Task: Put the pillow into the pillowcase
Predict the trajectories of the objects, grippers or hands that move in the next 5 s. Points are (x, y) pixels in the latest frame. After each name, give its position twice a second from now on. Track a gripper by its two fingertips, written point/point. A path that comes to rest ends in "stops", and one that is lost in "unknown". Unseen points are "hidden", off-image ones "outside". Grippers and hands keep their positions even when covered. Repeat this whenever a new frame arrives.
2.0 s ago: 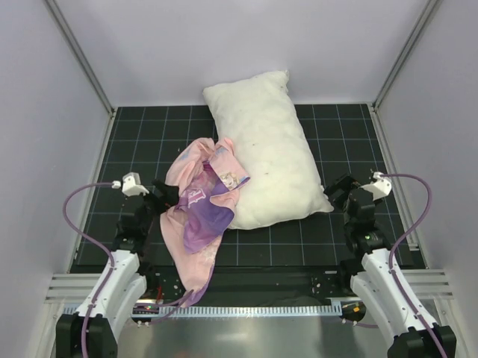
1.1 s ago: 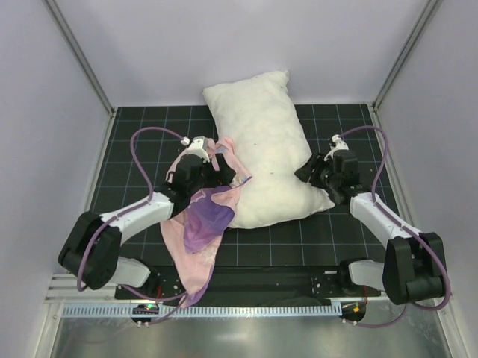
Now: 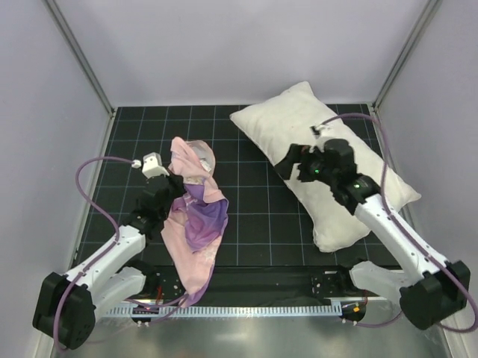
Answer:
pink and purple pillowcase: (194, 215) (193, 214) (184, 200) (175, 197) (217, 180) (332, 124) (245, 190) (222, 211) (212, 220) stops
robot's left gripper: (180, 176)/(180, 176) (182, 172)/(182, 172) (153, 147)/(153, 147) (81, 136)/(81, 136) (174, 109)/(174, 109) (277, 12)/(277, 12) (160, 124)/(160, 124) (109, 143)/(119, 121) (138, 185)/(150, 164) (166, 189)/(184, 173) (175, 185)/(190, 175)
robot's right gripper: (275, 167)/(298, 167) (216, 214)/(234, 204) (204, 195)/(204, 195) (247, 161)/(248, 161) (296, 134)/(297, 133) (384, 100)/(385, 99) (208, 205)/(208, 204) (193, 212)/(211, 193) (238, 190)/(263, 182) (256, 196)/(278, 191) (273, 192)/(274, 192)

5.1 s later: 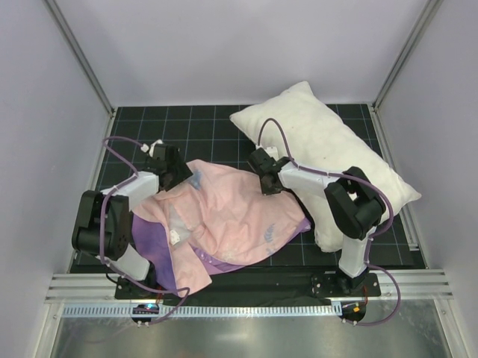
pink and purple pillowcase: (212, 220) (207, 216) (194, 209) (185, 204) (183, 204) (169, 203) (164, 202) (196, 196) (197, 198) (197, 198) (205, 199)
robot's left gripper: (176, 183)/(189, 174) (177, 180)/(180, 177) (171, 196)/(175, 191) (167, 160)/(187, 147) (198, 153)/(201, 152) (172, 147)/(172, 147) (159, 151)/(159, 151) (138, 166)/(140, 162) (143, 169)/(159, 149) (173, 171)/(193, 160) (168, 178)/(187, 167)
robot's right gripper: (272, 192)/(273, 191) (256, 174)/(256, 174) (200, 143)/(203, 142) (209, 164)/(228, 159) (214, 224)/(234, 213) (194, 255)/(208, 241) (211, 246)/(212, 246) (265, 170)/(288, 170) (233, 206)/(256, 200) (234, 224)/(239, 223) (274, 222)/(275, 222)

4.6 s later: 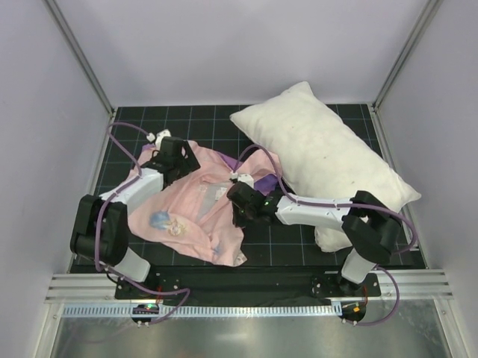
white pillow: (324, 166) (324, 166) (324, 166) (325, 165) (343, 163) (343, 178) (333, 196) (323, 200) (330, 201) (344, 204) (356, 206)
pink and purple pillowcase: (197, 198) (208, 199) (211, 200) (211, 200) (212, 200) (213, 200) (214, 200) (214, 200) (214, 200) (217, 200) (220, 201)
robot's left gripper: (174, 175)/(194, 165) (170, 178)/(189, 167) (185, 168)/(209, 162) (223, 165)/(244, 163) (251, 163)/(252, 163) (247, 132)/(267, 131) (203, 146)/(229, 144) (174, 179)/(199, 171) (166, 183)/(191, 174) (194, 193)/(219, 193) (224, 202)/(234, 205)
robot's right gripper: (235, 221)/(236, 221) (280, 225)/(294, 227) (275, 188)/(301, 191) (275, 134)/(301, 134) (326, 125)/(327, 126) (321, 156)/(322, 157) (304, 187)/(307, 187) (262, 197)/(282, 187) (231, 177)/(256, 170) (284, 177)/(286, 177) (296, 183)/(298, 184)

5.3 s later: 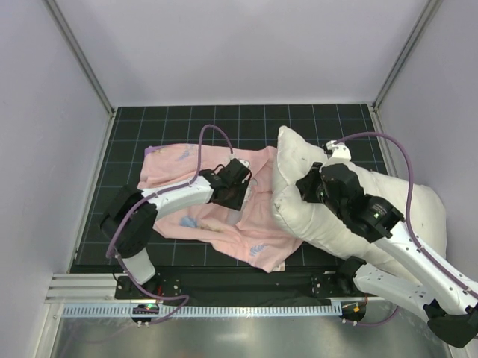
white pillow: (358, 206) (358, 206) (352, 211) (345, 217) (335, 220) (324, 215) (320, 211) (317, 210) (319, 208) (329, 195) (332, 192)
pink and purple pillowcase: (221, 201) (221, 201) (221, 200) (220, 199) (217, 198) (212, 198) (213, 197) (216, 195) (218, 192) (229, 175) (232, 173)
robot's left gripper: (227, 203)/(238, 207) (225, 205)/(227, 205) (227, 197)/(227, 197) (227, 190)/(227, 190) (223, 191)/(223, 191) (223, 192)/(223, 192) (224, 194)/(224, 194) (228, 197)/(228, 197) (228, 196)/(228, 196) (232, 198)/(232, 198) (221, 194)/(238, 195)
robot's right gripper: (299, 182)/(301, 182) (298, 185)/(299, 185) (291, 190)/(292, 190) (270, 221)/(271, 221) (255, 220)/(256, 220) (240, 174)/(241, 173) (243, 182)/(257, 179) (241, 222)/(255, 206) (243, 210)/(244, 209) (263, 173)/(265, 173) (264, 174)/(265, 174)

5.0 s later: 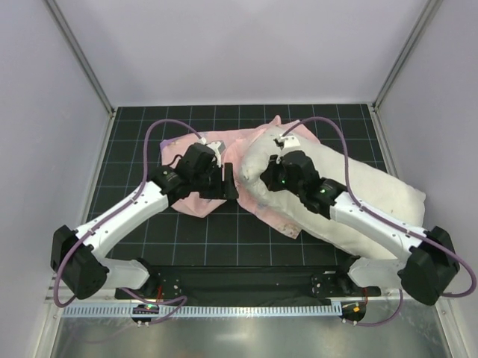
white pillow: (332, 192) (335, 194) (336, 195) (337, 195) (335, 195) (331, 197) (325, 198) (317, 203) (315, 206) stops
pink and purple pillowcase: (232, 173) (232, 174) (232, 174) (232, 174) (232, 174) (229, 177) (220, 183) (213, 194) (209, 197) stops
robot's left gripper: (222, 195)/(238, 195) (224, 188)/(243, 188) (238, 178)/(249, 177) (245, 171)/(245, 171) (238, 181)/(238, 181) (251, 201)/(251, 201) (254, 214)/(254, 214) (248, 220)/(248, 220) (207, 189)/(226, 191) (213, 199)/(225, 201) (225, 203)/(225, 203)
robot's right gripper: (263, 175)/(264, 175) (273, 171)/(274, 171) (274, 171)/(275, 171) (275, 170)/(276, 170) (268, 173)/(269, 173) (244, 185)/(245, 185) (238, 192)/(238, 192) (232, 216)/(233, 216) (241, 228)/(242, 228) stops

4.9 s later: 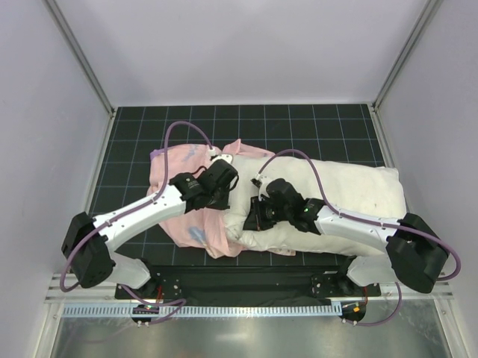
white pillow: (314, 207) (315, 207) (314, 205) (315, 205) (316, 205) (316, 205) (316, 205) (316, 205) (317, 204) (317, 202) (300, 197)
pink and purple pillowcase: (209, 198) (207, 194) (209, 191) (212, 190) (215, 190) (219, 190) (216, 189) (214, 189) (214, 186) (214, 182) (205, 189)
robot's left gripper: (222, 202)/(225, 203) (235, 201)/(235, 201) (253, 197)/(253, 197) (244, 197)/(244, 197) (247, 189)/(247, 189) (282, 188)/(282, 188) (238, 184)/(252, 187) (228, 223)/(248, 234) (220, 229)/(241, 237) (228, 219)/(229, 219) (254, 225)/(254, 225)
robot's right gripper: (244, 226)/(245, 226) (236, 223)/(237, 222) (228, 218)/(230, 218) (256, 188)/(273, 188) (270, 173)/(283, 174) (259, 182)/(261, 182) (280, 181)/(294, 182) (267, 225)/(286, 217) (274, 209)/(276, 209) (272, 202)/(273, 202) (249, 191)/(251, 191)

